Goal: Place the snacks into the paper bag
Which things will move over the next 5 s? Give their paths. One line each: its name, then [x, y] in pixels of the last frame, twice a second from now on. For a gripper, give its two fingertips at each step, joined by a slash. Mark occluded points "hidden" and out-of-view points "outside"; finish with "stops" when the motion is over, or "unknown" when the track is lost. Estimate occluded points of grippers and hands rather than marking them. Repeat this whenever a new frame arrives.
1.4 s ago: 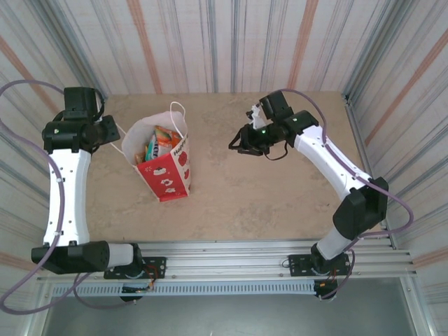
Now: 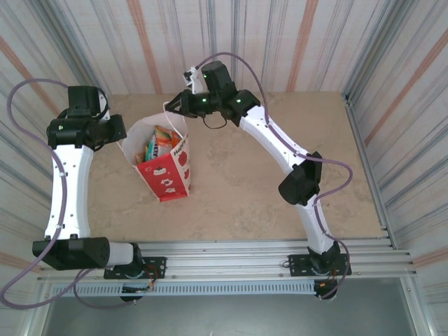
red and white paper bag with snacks: [160, 152] [160, 152] [161, 152] [164, 152] [178, 152] [207, 151] [222, 150] stops
robot's left gripper: [117, 131]/[117, 131] [118, 131]/[118, 131] [119, 131]/[119, 131] [118, 132]/[119, 131] [138, 127]/[138, 127] [187, 122]/[187, 122] [199, 114]/[206, 115] [128, 118]/[159, 117] [128, 164]/[155, 164] [136, 165]/[160, 165] [133, 159]/[156, 158]
robot's right gripper: [167, 109]/[171, 110] [162, 104]/[170, 106] [158, 107]/[166, 111] [163, 125]/[173, 125] [181, 117]/[181, 117] [238, 121]/[238, 121] [256, 124]/[260, 125] [279, 116]/[299, 117] [293, 158]/[317, 159] [295, 163]/[317, 164] [296, 155]/[318, 157]

